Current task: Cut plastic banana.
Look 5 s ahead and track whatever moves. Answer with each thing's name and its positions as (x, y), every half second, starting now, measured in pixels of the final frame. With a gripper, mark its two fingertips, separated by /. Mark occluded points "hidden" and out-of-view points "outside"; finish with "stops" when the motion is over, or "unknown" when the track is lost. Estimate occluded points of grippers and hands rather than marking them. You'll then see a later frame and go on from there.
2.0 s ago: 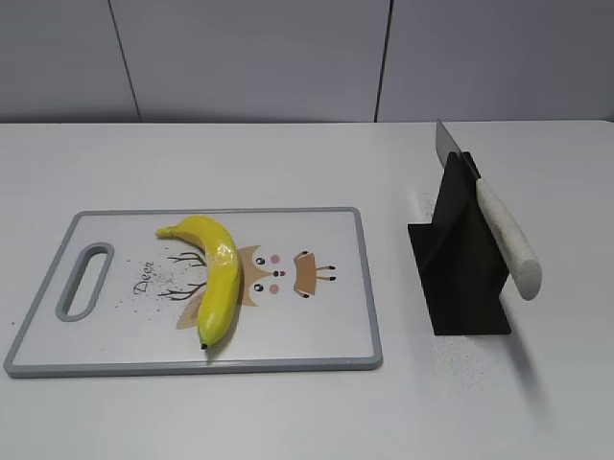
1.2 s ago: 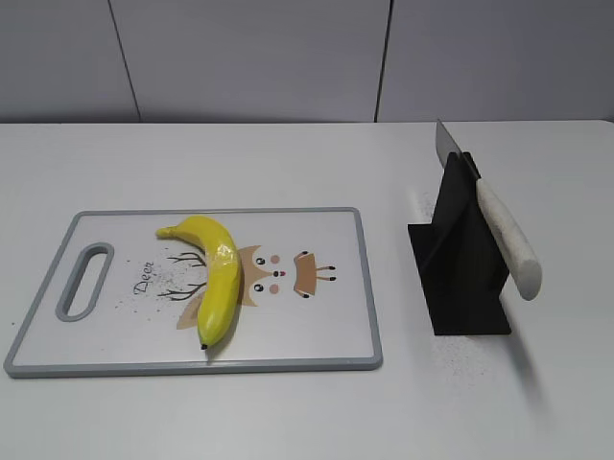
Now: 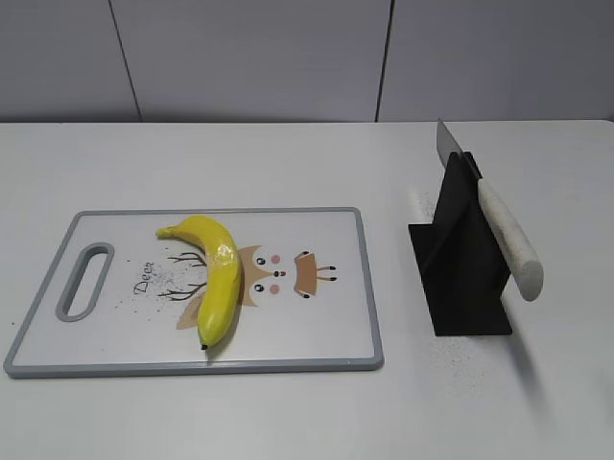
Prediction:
knife with white handle: (485, 204) (485, 204) (486, 205) (496, 183) (512, 145) (499, 90) (384, 92) (278, 137) (231, 170) (238, 175) (249, 217)
robot's left gripper: outside outside outside outside outside outside outside (3, 76)/(36, 135) (121, 133)/(126, 188) (135, 177)/(135, 179) (169, 224)/(169, 225)
robot's right gripper: outside (506, 213)/(572, 209) (471, 262)/(523, 260) (490, 261)/(510, 260) (527, 170)/(548, 171) (534, 123)/(553, 120) (418, 97)/(426, 87) (344, 170)/(343, 159) (319, 179)/(317, 167) (318, 175)/(316, 164) (337, 216)/(336, 204)

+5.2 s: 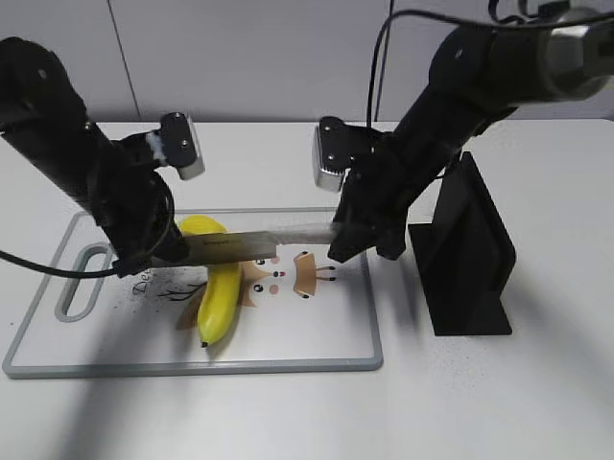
knife with white handle: (254, 245) (253, 201) (253, 157) (261, 149) (300, 146) (356, 86) (461, 111) (540, 137) (515, 168) (510, 196) (503, 221)
robot's left gripper: (180, 257)/(180, 259) (183, 249)/(183, 251) (152, 155)/(152, 157) (151, 152)/(151, 159) (105, 91)/(130, 147) outside outside outside stops
robot's right gripper: (342, 262)/(341, 252) (348, 265)/(347, 255) (355, 169)/(354, 156) (357, 170)/(355, 157) (381, 165)/(382, 153) (400, 113)/(411, 107) (521, 118)/(541, 119) (552, 185)/(574, 187) (517, 212)/(537, 213) (512, 252)/(531, 253) (511, 279)/(544, 282)

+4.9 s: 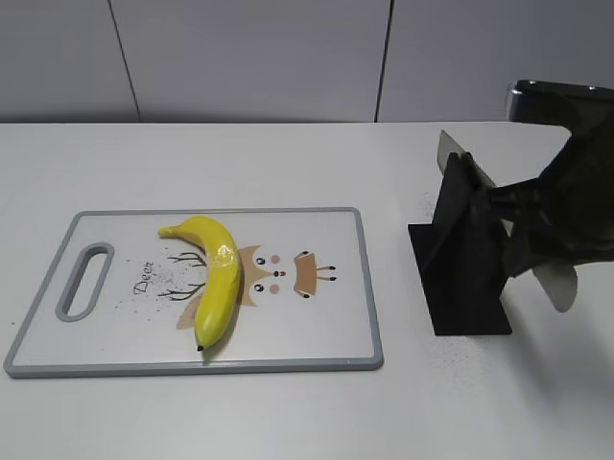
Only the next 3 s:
knife with white handle: (507, 218) (496, 228) stops
robot's right gripper: (512, 270)/(535, 272) (474, 280)/(545, 285) outside outside outside outside outside

